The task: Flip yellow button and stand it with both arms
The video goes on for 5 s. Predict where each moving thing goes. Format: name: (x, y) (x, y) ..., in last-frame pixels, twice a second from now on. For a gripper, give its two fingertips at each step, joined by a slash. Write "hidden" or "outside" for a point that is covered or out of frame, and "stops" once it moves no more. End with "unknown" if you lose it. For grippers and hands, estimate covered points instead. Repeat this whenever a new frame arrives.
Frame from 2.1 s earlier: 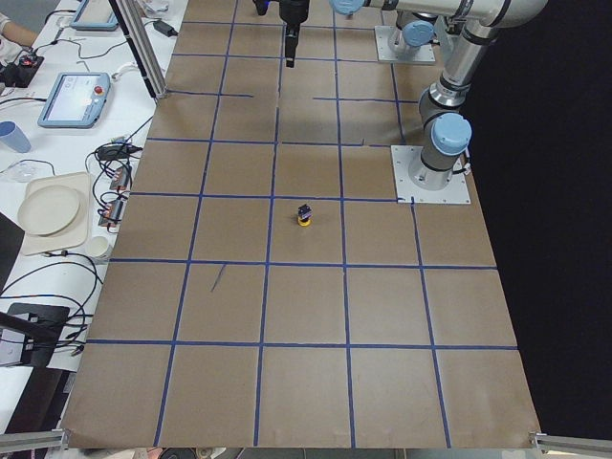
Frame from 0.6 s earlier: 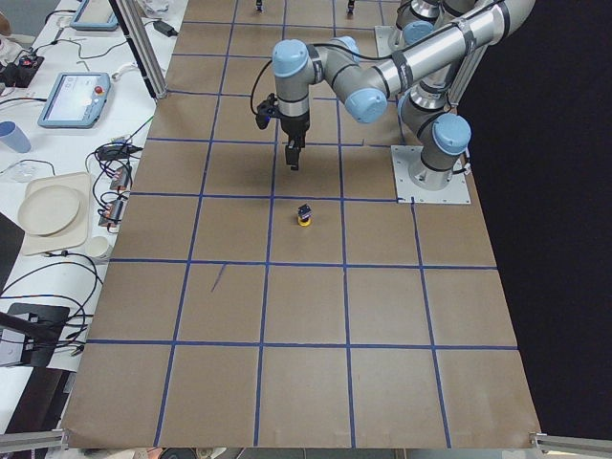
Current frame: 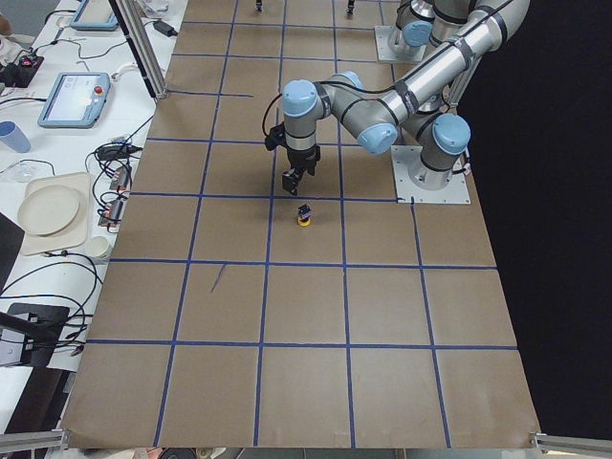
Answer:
yellow push button with black body: (304, 215) (304, 215) (304, 215) (304, 215) (303, 189) (303, 161) (299, 119) (295, 82) hidden hidden hidden
robot's left gripper: (293, 198)/(310, 181) (290, 214)/(312, 199) (293, 219)/(315, 207) (294, 221)/(315, 210) (300, 217)/(310, 212) (303, 181)/(312, 174) (294, 85)/(300, 74) (294, 10)/outside outside outside outside

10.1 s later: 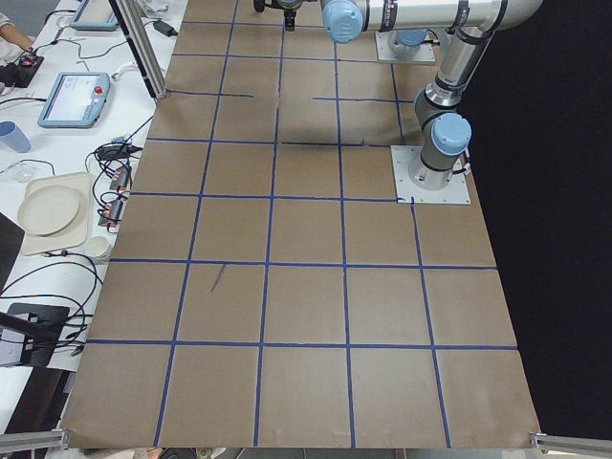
robot's left gripper: (288, 22)/outside (293, 59)/(296, 33) (289, 77)/(294, 58) (284, 76)/(289, 59) stops
robot's right gripper: outside outside (294, 1)/outside outside outside outside outside (302, 4)/(295, 2) (303, 8)/(296, 7) stops

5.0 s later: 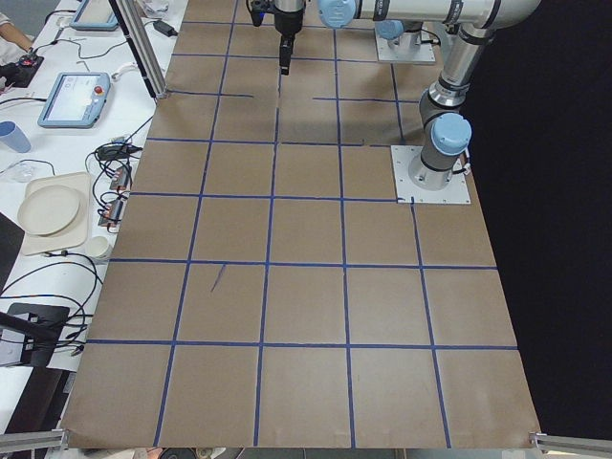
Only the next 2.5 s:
robot's right gripper: (304, 9)/(296, 8) (306, 5)/(292, 3) outside outside outside outside

